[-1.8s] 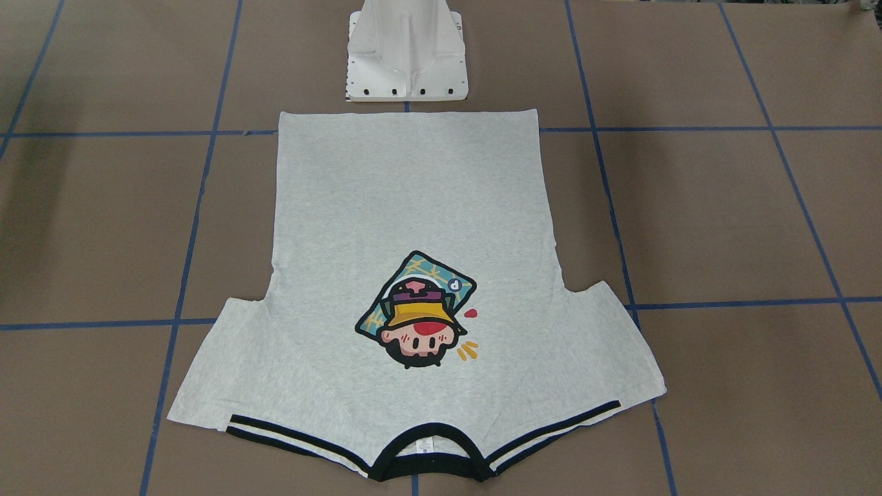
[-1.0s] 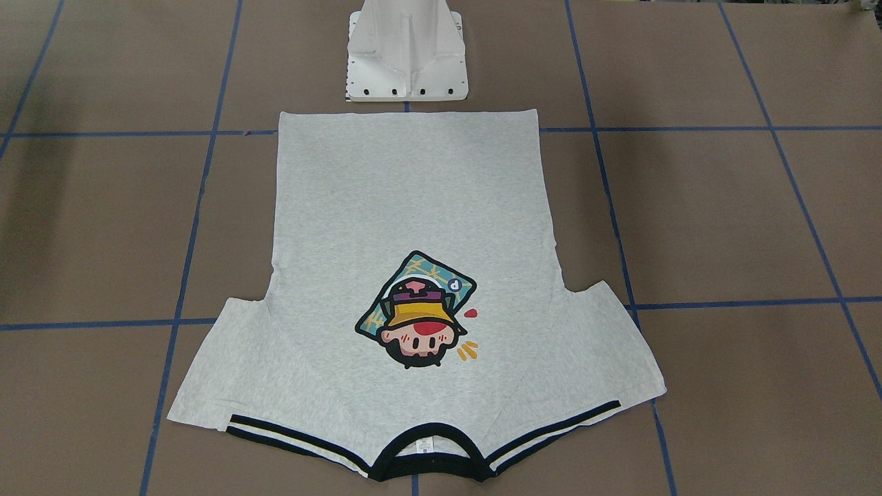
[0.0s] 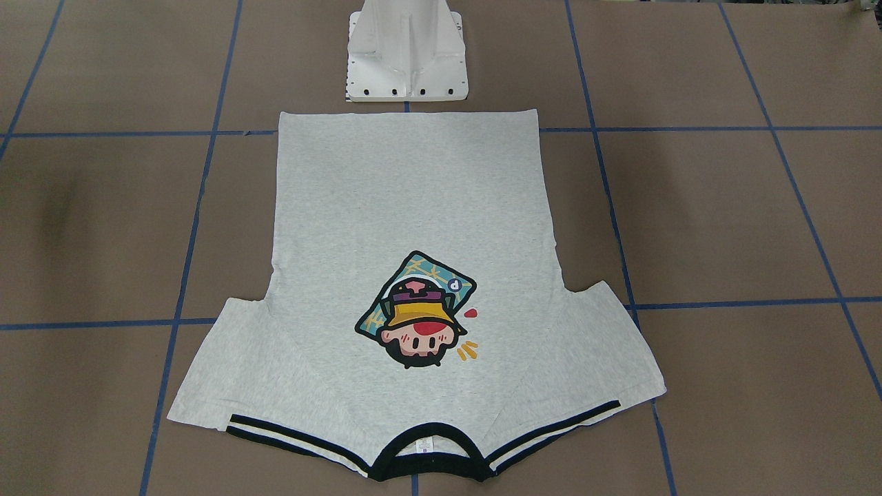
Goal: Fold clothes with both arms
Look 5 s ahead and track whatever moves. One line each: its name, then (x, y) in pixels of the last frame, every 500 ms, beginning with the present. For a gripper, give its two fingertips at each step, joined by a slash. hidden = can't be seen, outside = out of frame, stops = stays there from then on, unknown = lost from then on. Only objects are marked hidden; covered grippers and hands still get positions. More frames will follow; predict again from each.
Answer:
grey cartoon-print T-shirt: (415, 293) (415, 293) (415, 293) (415, 293) (415, 293) (415, 293) (415, 293) (417, 293) (424, 293) (432, 292) (434, 292)
robot's right gripper: outside (64, 321)/outside (165, 388)/(104, 411) (199, 400)/(142, 419) (206, 402)/(154, 419) (201, 406)/(163, 419) (192, 414)/(181, 417) (198, 413)/(197, 413) (256, 398)/(256, 398) (337, 387)/(337, 387) (349, 393)/(349, 393)

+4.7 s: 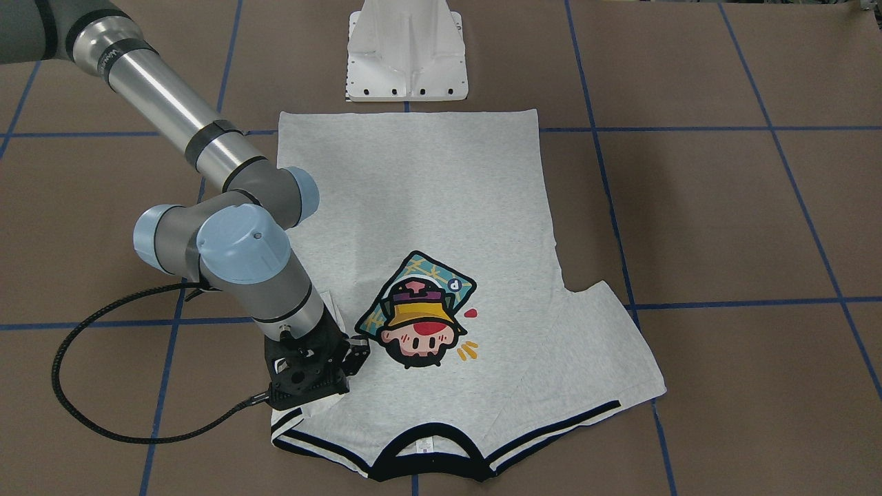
robot's left gripper: outside outside outside (870, 318)/(813, 308) (727, 352)/(678, 349) (677, 369)/(633, 371) (680, 375)/(637, 380) (674, 380)/(637, 384) (671, 383)/(642, 385) stops
robot's right gripper: (347, 390)/(347, 390) (353, 392)/(347, 394) (373, 375)/(328, 389) (357, 329)/(298, 344) (336, 297)/(275, 309) (308, 265)/(245, 274) (297, 256)/(234, 264) (295, 258)/(232, 266) (294, 260)/(231, 267) stops

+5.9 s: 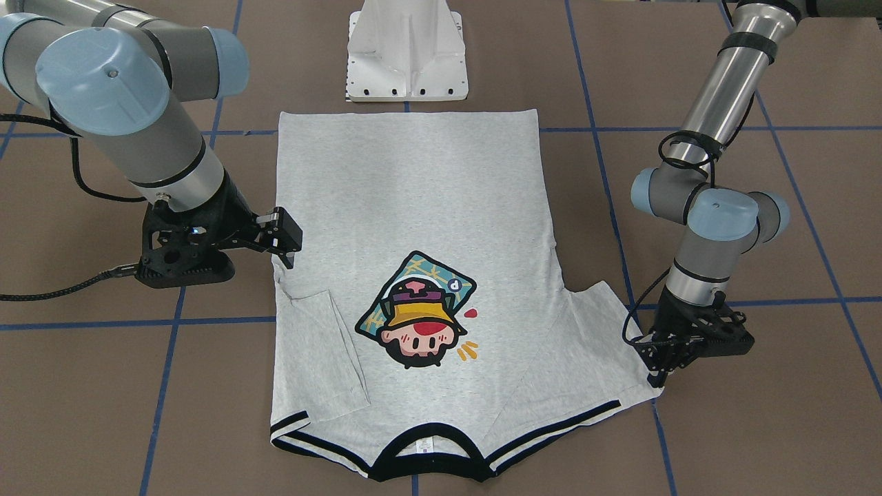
robot's left gripper: (652, 385)/(651, 385) (640, 381)/(639, 381) (573, 382)/(571, 382) (513, 375)/(512, 376) (499, 381)/(498, 382) (502, 386)/(497, 387) (519, 363)/(479, 369) (561, 280)/(513, 280) (605, 206)/(561, 203) (589, 174)/(550, 173) (584, 158)/(546, 157)
robot's right gripper: (289, 264)/(225, 271) (286, 265)/(222, 272) (279, 267)/(215, 274) (272, 269)/(208, 275) (270, 270)/(206, 275) (270, 271)/(205, 275) (269, 267)/(205, 272) (272, 209)/(215, 214) (271, 165)/(222, 168) (288, 134)/(244, 135) (303, 118)/(262, 119)

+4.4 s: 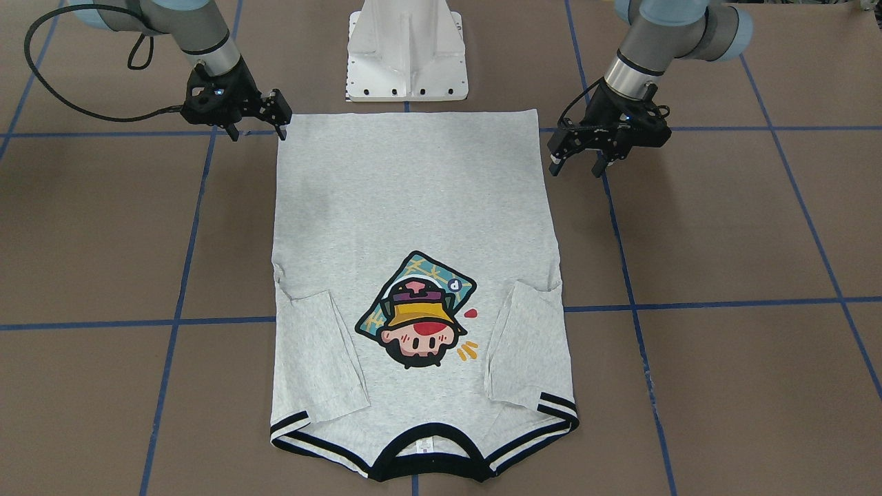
robot's left gripper: (593, 178)/(554, 176) (584, 160)/(546, 159) (583, 156)/(545, 155) (583, 156)/(546, 155) (584, 156)/(546, 155) (583, 155)/(545, 154) (584, 153)/(545, 152) (583, 150)/(545, 151) (561, 122)/(527, 128) (551, 107)/(520, 114) (549, 111)/(518, 117)
robot's right gripper: (282, 140)/(238, 141) (301, 119)/(260, 120) (305, 120)/(265, 121) (305, 123)/(270, 123) (301, 125)/(274, 125) (300, 126)/(273, 126) (289, 126)/(286, 126) (290, 123)/(289, 123) stops

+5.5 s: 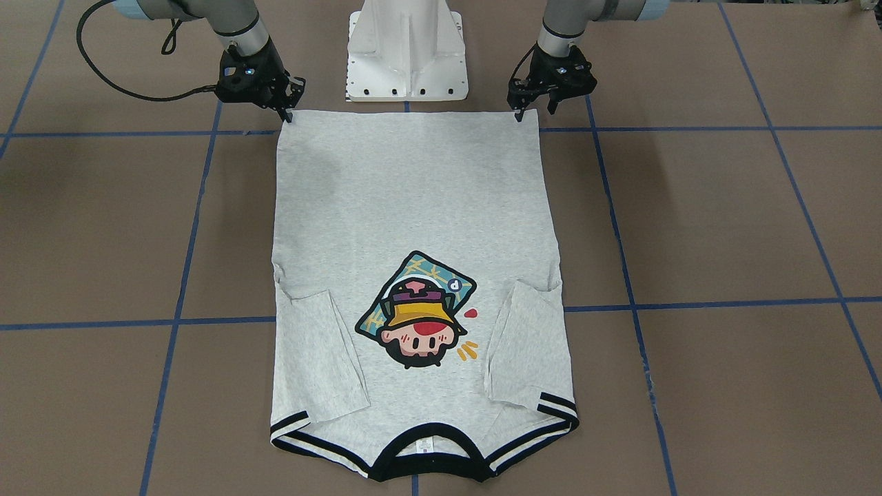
grey cartoon-print T-shirt: (419, 291) (420, 290) (421, 288) (421, 288) (420, 288) (414, 258) (408, 223) (404, 205) (404, 216) (406, 238) (408, 260)
robot's left gripper: (548, 114)/(518, 120) (545, 116)/(516, 122) (538, 120)/(521, 124) (529, 121)/(528, 121) (525, 116)/(524, 116) (516, 94)/(515, 94) (508, 45)/(507, 45) (506, 31)/(505, 31) (520, 65)/(518, 65) (526, 117)/(525, 117) (542, 158)/(540, 158)
robot's right gripper: (289, 121)/(288, 121) (288, 121)/(287, 121) (288, 122)/(287, 122) (287, 123)/(286, 123) (281, 124)/(280, 124) (269, 101)/(268, 101) (259, 47)/(258, 47) (255, 37)/(254, 37) (269, 83)/(268, 83) (261, 138)/(259, 138) (265, 182)/(264, 182)

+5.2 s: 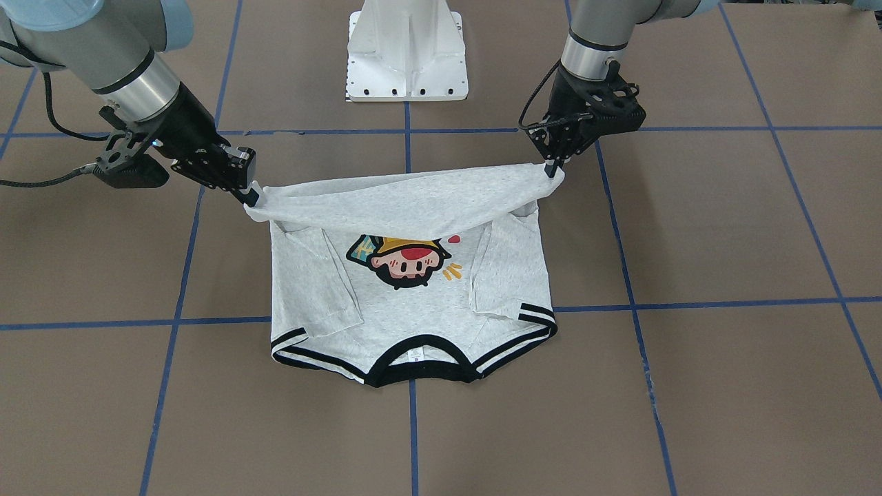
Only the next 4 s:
robot's left gripper: (550, 173)/(549, 174) (561, 211)/(560, 211) (572, 249)/(571, 250) (568, 277)/(566, 277) (561, 300)/(560, 300) (564, 302)/(559, 303) (590, 284)/(545, 293) (597, 256)/(549, 263) (593, 249)/(545, 256)
robot's right gripper: (256, 201)/(254, 201) (243, 254)/(241, 254) (245, 281)/(244, 281) (253, 299)/(252, 298) (256, 312)/(254, 311) (266, 319)/(261, 318) (284, 310)/(248, 305) (289, 244)/(245, 242) (293, 221)/(251, 221)

